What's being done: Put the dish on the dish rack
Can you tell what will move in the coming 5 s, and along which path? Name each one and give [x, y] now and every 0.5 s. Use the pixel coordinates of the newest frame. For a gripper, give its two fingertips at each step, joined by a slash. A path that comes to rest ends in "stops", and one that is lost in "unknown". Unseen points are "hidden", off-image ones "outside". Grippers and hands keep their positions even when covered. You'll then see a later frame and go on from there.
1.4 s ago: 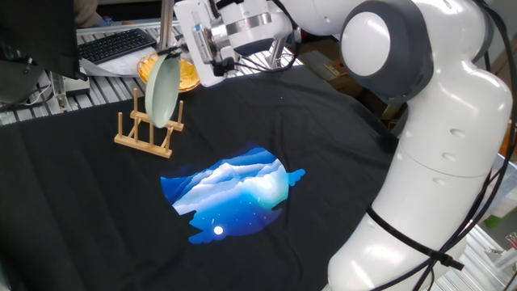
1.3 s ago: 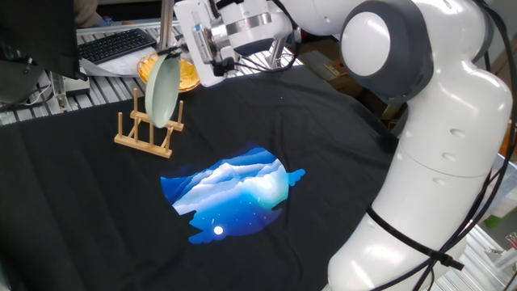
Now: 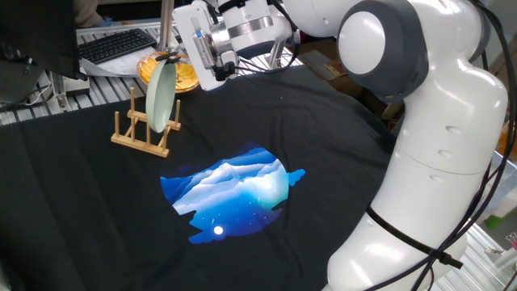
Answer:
pale green dish: [161, 95] [161, 95] [161, 97] [162, 98] [162, 99] [164, 104] [165, 107] [165, 108] stops
gripper: [158, 63]/[157, 63] [158, 64]/[157, 63] [157, 64]/[157, 64] [158, 64]/[157, 64] [158, 64]/[157, 64] [158, 64]/[157, 64] [158, 64]/[157, 64] [165, 80]/[150, 49] [172, 78]/[151, 50] [180, 78]/[153, 55] [188, 77]/[157, 61]

